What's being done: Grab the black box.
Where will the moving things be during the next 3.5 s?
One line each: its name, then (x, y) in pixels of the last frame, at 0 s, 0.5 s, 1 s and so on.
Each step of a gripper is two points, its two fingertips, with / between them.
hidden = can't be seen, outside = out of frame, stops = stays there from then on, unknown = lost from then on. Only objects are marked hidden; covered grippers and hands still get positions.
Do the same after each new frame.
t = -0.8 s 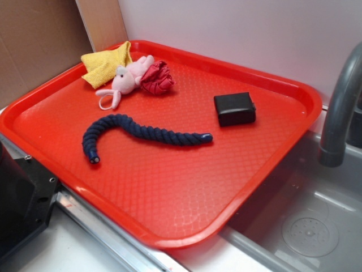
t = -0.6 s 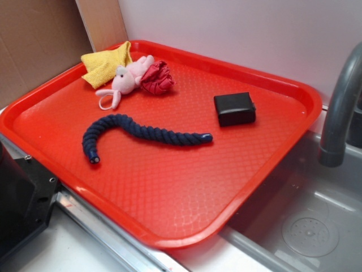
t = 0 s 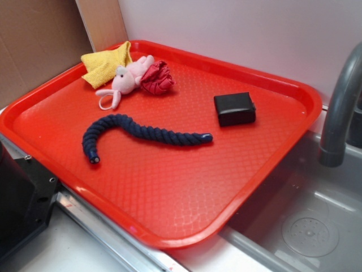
black box: (235, 109) (235, 109) (235, 109) (235, 109) (235, 109) (238, 108) (231, 108) (194, 62)
robot's right gripper: outside (146, 17)/(161, 35) (189, 41)/(207, 61) (219, 67)/(233, 89) (239, 95)/(248, 119) (251, 110)/(255, 135) (248, 110)/(254, 134) (206, 64)/(221, 88)

